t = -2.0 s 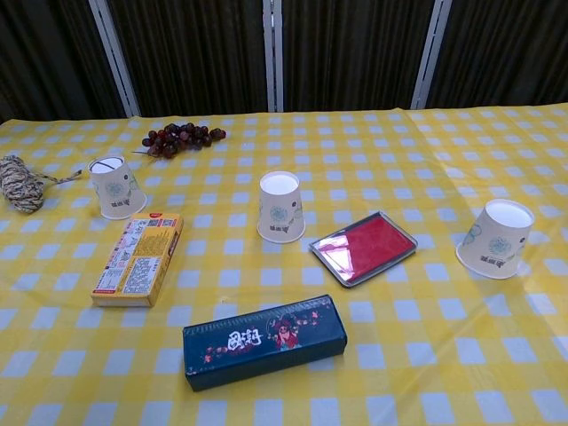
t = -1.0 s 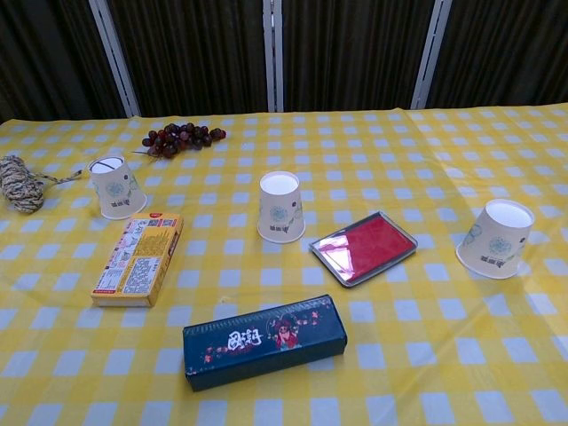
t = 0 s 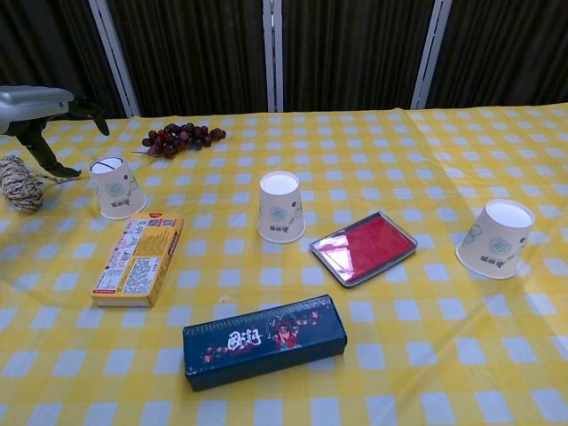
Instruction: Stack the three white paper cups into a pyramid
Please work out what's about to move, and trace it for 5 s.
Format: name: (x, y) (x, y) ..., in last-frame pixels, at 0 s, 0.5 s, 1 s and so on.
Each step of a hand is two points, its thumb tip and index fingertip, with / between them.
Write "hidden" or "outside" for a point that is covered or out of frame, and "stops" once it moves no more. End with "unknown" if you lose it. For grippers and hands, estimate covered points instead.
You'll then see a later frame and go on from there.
white paper cup with black marking: (117, 187) (117, 187) (120, 177) (148, 164) (204, 177) (233, 199) (248, 210) stops
white paper cup: (281, 207) (281, 207) (281, 207) (281, 207) (281, 207) (288, 207) (297, 208) stops
left robot hand: (79, 174)/(107, 134) (92, 180)/(117, 148) (101, 170)/(123, 144) (127, 157)/(150, 129) (185, 170)/(208, 141) (217, 191)/(240, 164) (220, 206)/(250, 150) (156, 187)/(188, 101) (8, 188)/(34, 74) outside outside
right robot hand: outside outside outside outside outside outside outside outside outside (500, 198)/(460, 132) (497, 225)/(460, 174)

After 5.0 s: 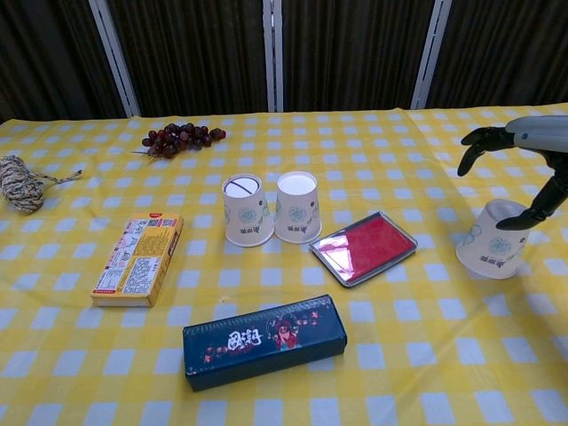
white paper cup: (496, 239) (496, 238) (489, 223) (443, 168) (334, 130) (279, 135) (273, 155) (270, 159) stops
right robot hand: (497, 225)/(460, 174) (513, 234)/(482, 192) (507, 221)/(484, 186) (460, 166)/(440, 131) (348, 125)/(330, 87) (289, 131)/(272, 94) (281, 153)/(266, 115) (276, 157)/(262, 120) (280, 157)/(256, 106) (415, 130)/(391, 53) outside

